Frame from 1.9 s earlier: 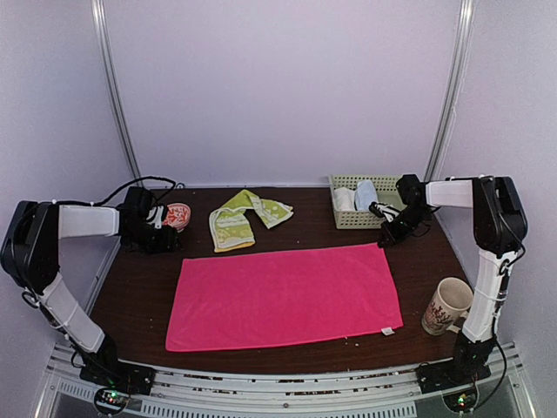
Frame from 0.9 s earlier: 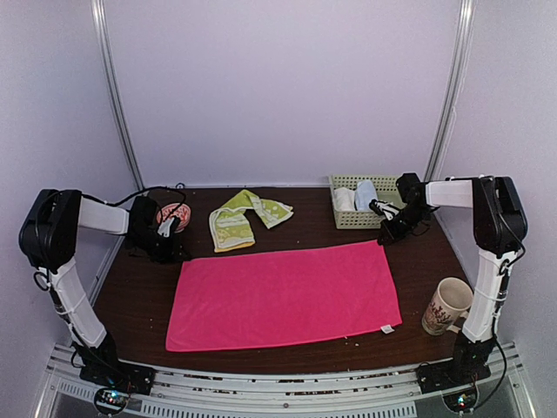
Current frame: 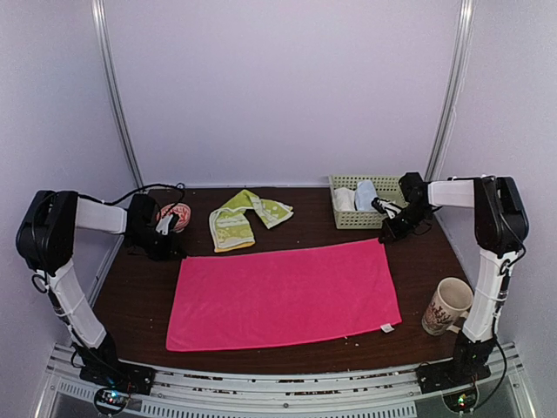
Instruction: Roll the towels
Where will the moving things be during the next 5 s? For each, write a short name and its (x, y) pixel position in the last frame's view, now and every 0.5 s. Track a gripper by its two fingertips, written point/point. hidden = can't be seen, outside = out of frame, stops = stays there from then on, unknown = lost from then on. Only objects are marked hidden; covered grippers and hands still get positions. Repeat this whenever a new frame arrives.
pink towel: (284, 295) (284, 281) (282, 280) (280, 280) (279, 290) (279, 295) (278, 298) (278, 300) stops
robot's left gripper: (185, 256)/(185, 256) (181, 232)/(181, 232) (176, 222)/(176, 222) (173, 235)/(174, 235) (167, 259)/(168, 259) (164, 277)/(164, 277) (162, 288)/(162, 288) (159, 299)/(160, 299) (159, 307)/(159, 307) (154, 307)/(163, 307) (165, 286)/(175, 285)
robot's right gripper: (381, 240)/(381, 240) (386, 230)/(386, 230) (385, 218)/(385, 218) (386, 237)/(386, 237) (393, 255)/(393, 255) (397, 275)/(397, 275) (393, 289)/(393, 289) (397, 295)/(397, 295) (396, 304)/(396, 303) (401, 309)/(400, 302) (399, 280)/(399, 274)

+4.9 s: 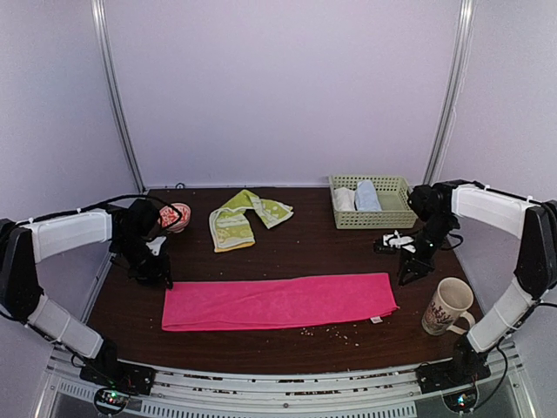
pink towel: (278, 303) (278, 303) (285, 283) (285, 280) (285, 280) (285, 280) (282, 282) (280, 284) (290, 282) (298, 282) (304, 281)
robot's left gripper: (162, 287)/(172, 286) (172, 286)/(182, 286) (178, 271)/(181, 271) (175, 258)/(185, 256) (170, 299)/(180, 297) (177, 302)/(178, 302) (168, 301)/(169, 301) (160, 309)/(168, 308) (178, 270)/(185, 270) (202, 264)/(206, 264) (228, 263)/(231, 263)
robot's right gripper: (400, 284)/(399, 276) (382, 279)/(383, 273) (381, 270)/(383, 264) (373, 256)/(376, 249) (368, 263)/(371, 256) (368, 267)/(371, 260) (371, 272)/(374, 264) (385, 294)/(386, 285) (395, 284)/(397, 276) (404, 252)/(408, 244) (407, 248)/(416, 243)

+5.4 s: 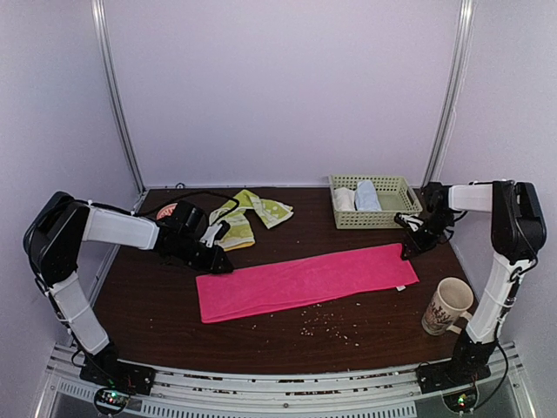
pink towel: (304, 281) (304, 281) (304, 281) (303, 281) (317, 279) (324, 276) (315, 278) (304, 281) (293, 283) (286, 284) (281, 285)
robot's left gripper: (229, 269)/(233, 270) (227, 269)/(231, 270) (226, 271)/(229, 271) (223, 269)/(227, 270) (222, 270)/(226, 270) (222, 270)/(226, 270) (218, 258)/(222, 259) (213, 261)/(217, 262) (214, 274)/(218, 275) (218, 285)/(219, 285) (221, 290)/(221, 290)
robot's right gripper: (402, 257)/(411, 254) (396, 262)/(405, 258) (395, 262)/(405, 258) (393, 261)/(399, 257) (410, 256)/(411, 255) (409, 242)/(409, 241) (376, 243)/(376, 243) (333, 253)/(333, 253) (295, 255)/(295, 255) (262, 270)/(263, 271) (246, 279)/(246, 279)

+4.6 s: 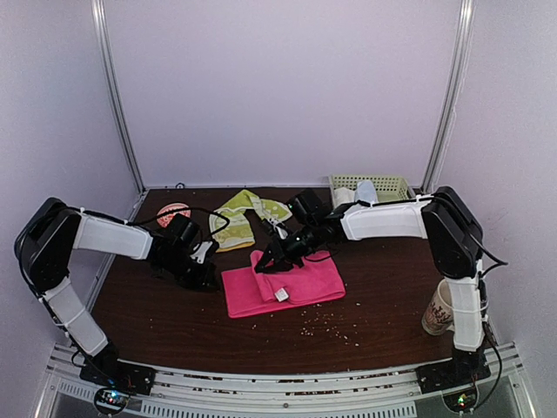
pink towel: (284, 284) (280, 285) (273, 286) (269, 286) (268, 286) (268, 286) (266, 286) (278, 290) (285, 293) stops
robot's left gripper: (219, 288)/(219, 288) (221, 290)/(222, 290) (222, 290)/(222, 290) (214, 289)/(215, 289) (214, 264)/(217, 264) (238, 281)/(239, 281) (223, 302)/(223, 302) (226, 267)/(228, 267) (231, 278)/(232, 278) (224, 283)/(224, 283) (224, 277)/(228, 276)
robot's right gripper: (257, 271)/(258, 271) (244, 283)/(245, 283) (233, 281)/(234, 282) (219, 277)/(227, 282) (255, 235)/(266, 231) (294, 242)/(301, 239) (302, 264)/(308, 259) (327, 292)/(334, 285) (321, 275)/(326, 266) (324, 295)/(328, 287) (323, 296)/(328, 288)

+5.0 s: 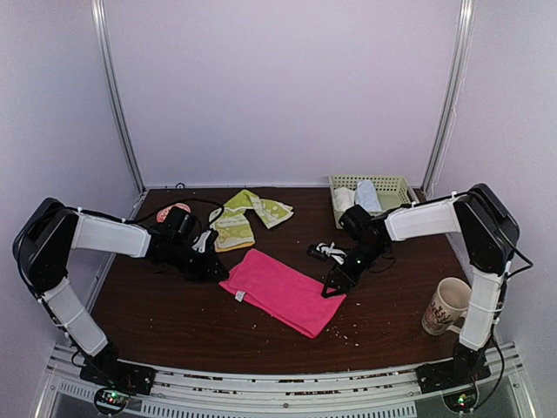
robot's left gripper: (225, 277)/(228, 276) (225, 285)/(231, 283) (229, 285)/(233, 283) (233, 282)/(234, 282) (223, 273)/(223, 273) (221, 284)/(221, 284) (220, 249)/(224, 248) (254, 259)/(254, 259) (284, 248)/(287, 248) (271, 255)/(275, 257) (287, 312)/(287, 312)
robot's right gripper: (323, 296)/(327, 288) (323, 296)/(327, 288) (322, 295)/(326, 288) (321, 295)/(325, 288) (321, 295)/(325, 288) (321, 296)/(325, 287) (325, 283)/(330, 273) (331, 303)/(334, 294) (331, 338)/(330, 323) (317, 242)/(332, 216) (288, 246)/(291, 244)

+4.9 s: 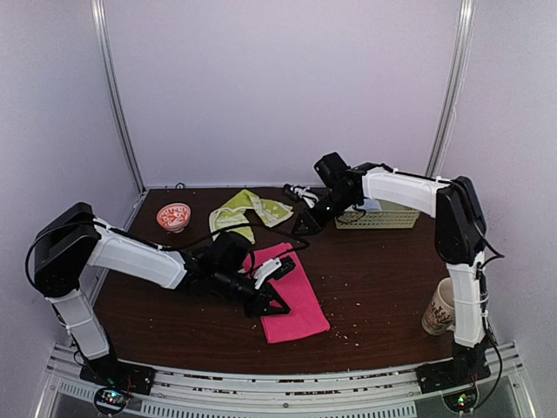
pink towel: (285, 293) (285, 293) (288, 286) stops
robot's left gripper: (288, 310)/(288, 310) (281, 321)/(281, 322) (278, 295)/(281, 300) (273, 242)/(283, 265) (281, 311)/(281, 332) (282, 314)/(282, 330) (284, 323)/(284, 325) (290, 314)/(290, 314) (290, 315)/(290, 315) (290, 317)/(290, 318) (289, 320)/(289, 321)
robot's right gripper: (292, 235)/(295, 233) (285, 259)/(287, 258) (295, 248)/(299, 246) (322, 188)/(328, 182) (341, 264)/(344, 257) (341, 266)/(344, 259) (346, 270)/(348, 262) (351, 311)/(350, 299) (324, 327)/(322, 313) (311, 317)/(310, 302) (307, 324)/(307, 318)

